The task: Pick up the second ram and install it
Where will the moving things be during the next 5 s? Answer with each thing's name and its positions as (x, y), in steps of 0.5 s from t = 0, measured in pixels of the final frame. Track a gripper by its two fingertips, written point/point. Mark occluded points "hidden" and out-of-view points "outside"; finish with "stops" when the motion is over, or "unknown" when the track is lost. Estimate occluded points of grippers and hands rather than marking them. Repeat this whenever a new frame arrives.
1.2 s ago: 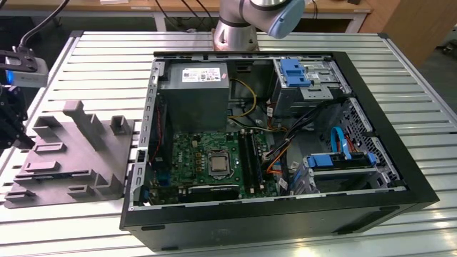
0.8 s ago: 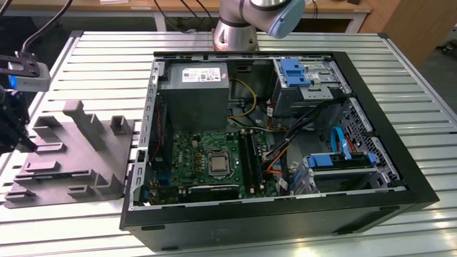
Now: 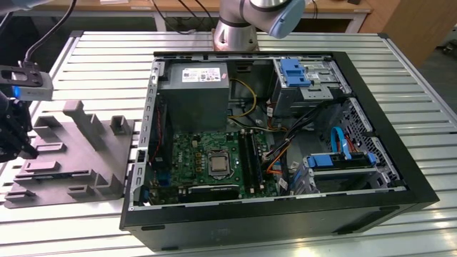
gripper: (37, 163)/(37, 163) (39, 166)/(39, 166) (41, 168)/(41, 169) (43, 170)/(43, 170) (45, 172)/(45, 172) (47, 173)/(47, 173) (48, 174)/(48, 175) (50, 175)/(50, 176) stops

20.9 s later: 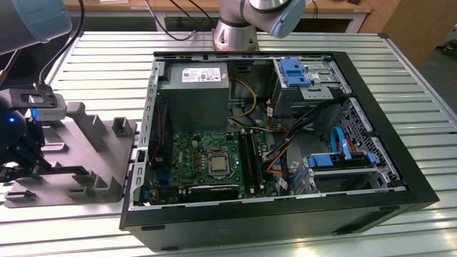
RAM stick: (47, 171) (42, 166) (36, 161) (31, 156) (25, 150) (17, 144) (10, 136) (5, 128) (4, 119) (2, 109) (1, 100)
gripper: (49, 174)/(49, 175) (45, 171)/(44, 172) (39, 166)/(38, 167) (31, 160)/(31, 161) (24, 155)/(24, 156) (15, 148)/(15, 149) (6, 141)/(5, 141) outside outside outside outside

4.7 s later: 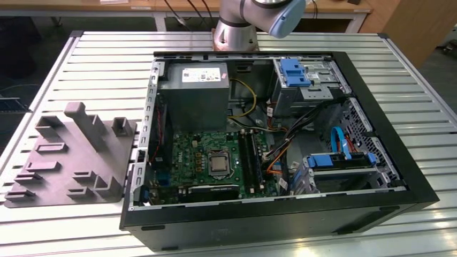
RAM stick: (1, 106) (1, 97) (1, 90) (1, 84) (0, 82) (0, 81) (0, 81) (0, 81) (0, 80) (1, 77) (2, 75)

